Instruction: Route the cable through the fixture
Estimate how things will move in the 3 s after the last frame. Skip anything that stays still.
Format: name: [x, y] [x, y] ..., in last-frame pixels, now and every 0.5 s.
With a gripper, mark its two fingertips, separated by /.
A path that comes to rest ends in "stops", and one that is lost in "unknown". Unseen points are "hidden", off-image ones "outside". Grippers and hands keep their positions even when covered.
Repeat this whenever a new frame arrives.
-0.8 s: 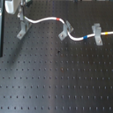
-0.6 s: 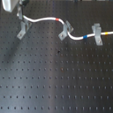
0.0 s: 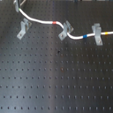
robot gripper: [17, 12]/[19, 10] [17, 12]/[19, 11] [21, 17]/[23, 16] [22, 18]/[24, 17] [22, 17]/[24, 17] [21, 16]/[24, 16] [21, 16]/[23, 15]

